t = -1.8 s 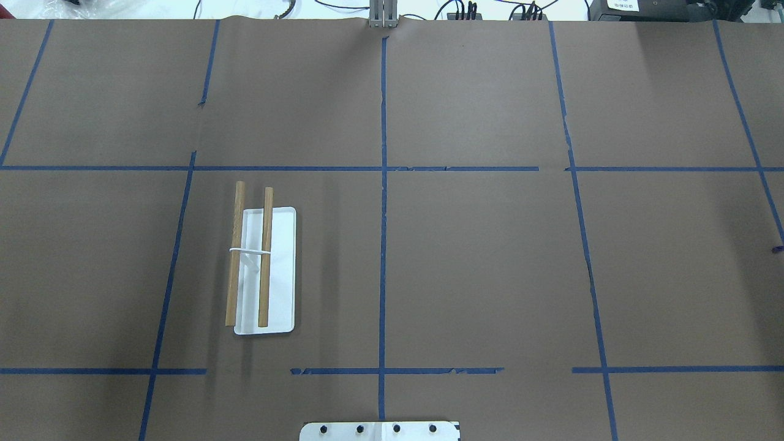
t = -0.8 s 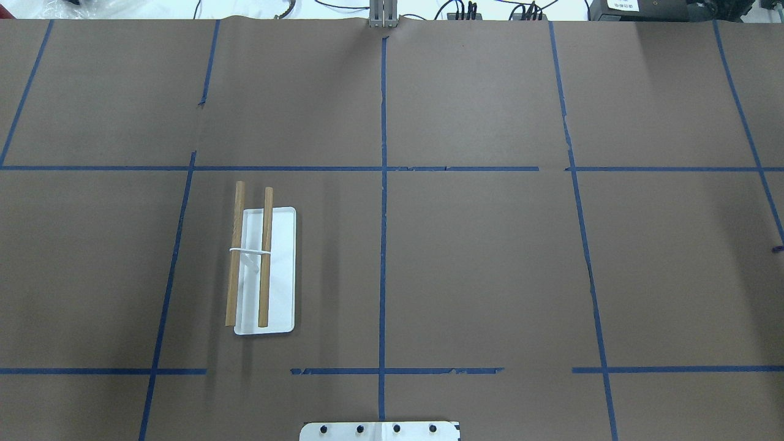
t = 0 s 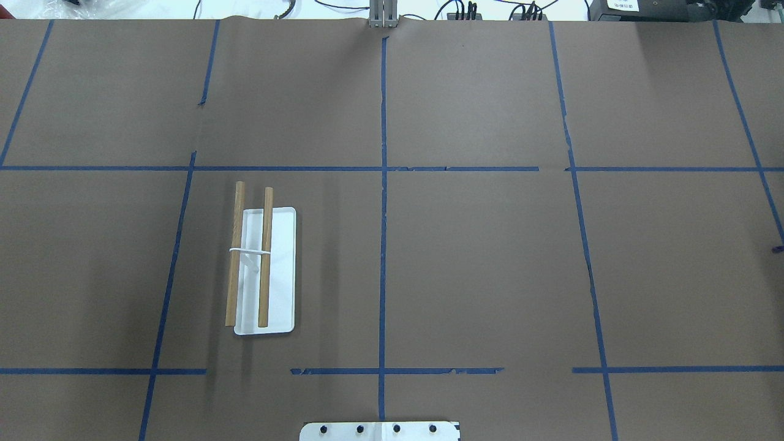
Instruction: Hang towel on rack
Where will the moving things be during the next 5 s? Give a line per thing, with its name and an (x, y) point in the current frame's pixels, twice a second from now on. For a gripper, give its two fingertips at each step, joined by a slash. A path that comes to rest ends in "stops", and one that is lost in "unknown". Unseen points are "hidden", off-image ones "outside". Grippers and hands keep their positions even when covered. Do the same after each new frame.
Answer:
purple towel: (779, 249) (779, 249) (779, 249) (779, 249) (778, 249) (777, 234) (774, 219) (681, 185) (590, 169) (483, 165) (430, 175)
robot's left gripper: outside outside outside outside outside outside outside (2, 59)/(48, 68) (176, 81)/(211, 58) (280, 104)/(312, 71) (320, 140)/(352, 109)
robot's right gripper: outside outside outside outside outside outside outside (731, 137)/(732, 137) (632, 108)/(633, 108) (505, 98)/(505, 98) (433, 106)/(434, 106)

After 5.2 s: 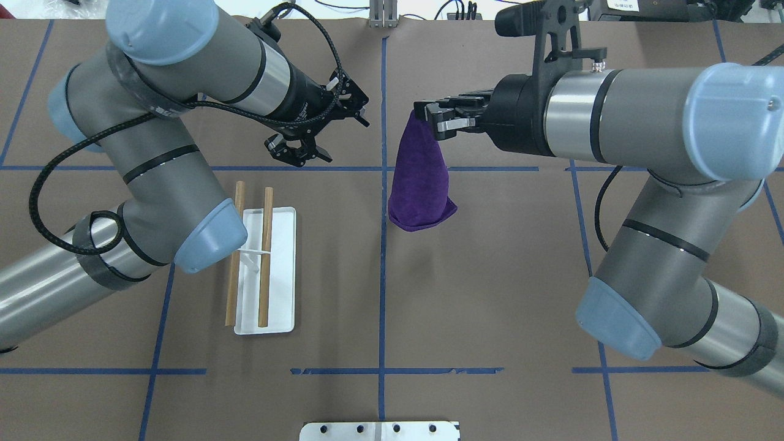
purple towel: (419, 180) (392, 201) (384, 208) (369, 221) (370, 219) (368, 220) (367, 221) (361, 219) (337, 218) (304, 234) (271, 249)
robot's left gripper: (330, 155)/(364, 123) (345, 165)/(381, 132) (347, 168)/(382, 137) (356, 180)/(390, 151) (366, 183)/(383, 169) (374, 177)/(375, 177) (366, 180)/(367, 180) (357, 181)/(358, 180) (330, 185)/(331, 184) (282, 204)/(283, 204) (227, 231)/(228, 231)
robot's right gripper: (416, 111)/(417, 111) (394, 129)/(394, 129) (375, 145)/(376, 145) (362, 153)/(362, 153) (359, 153)/(359, 153) (358, 153)/(358, 153) (361, 156)/(361, 156) (366, 181)/(384, 163) (414, 215)/(450, 178) (487, 201)/(528, 176) (558, 200)/(599, 176)

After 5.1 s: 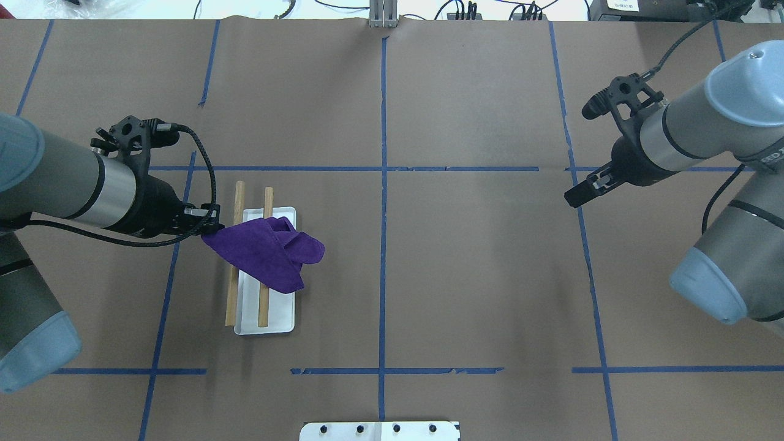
purple towel: (267, 251) (250, 251) (246, 251) stops
robot's left gripper: (223, 232)/(224, 232) (198, 239)/(199, 239) (193, 239)/(194, 240) (173, 227)/(201, 234) (113, 191)/(160, 199) (5, 162)/(60, 166) outside outside outside outside outside
robot's right gripper: (566, 200)/(606, 175) (609, 195)/(647, 168) (615, 192)/(653, 165) (637, 184)/(679, 162) (700, 185)/(746, 169) outside outside outside outside stops

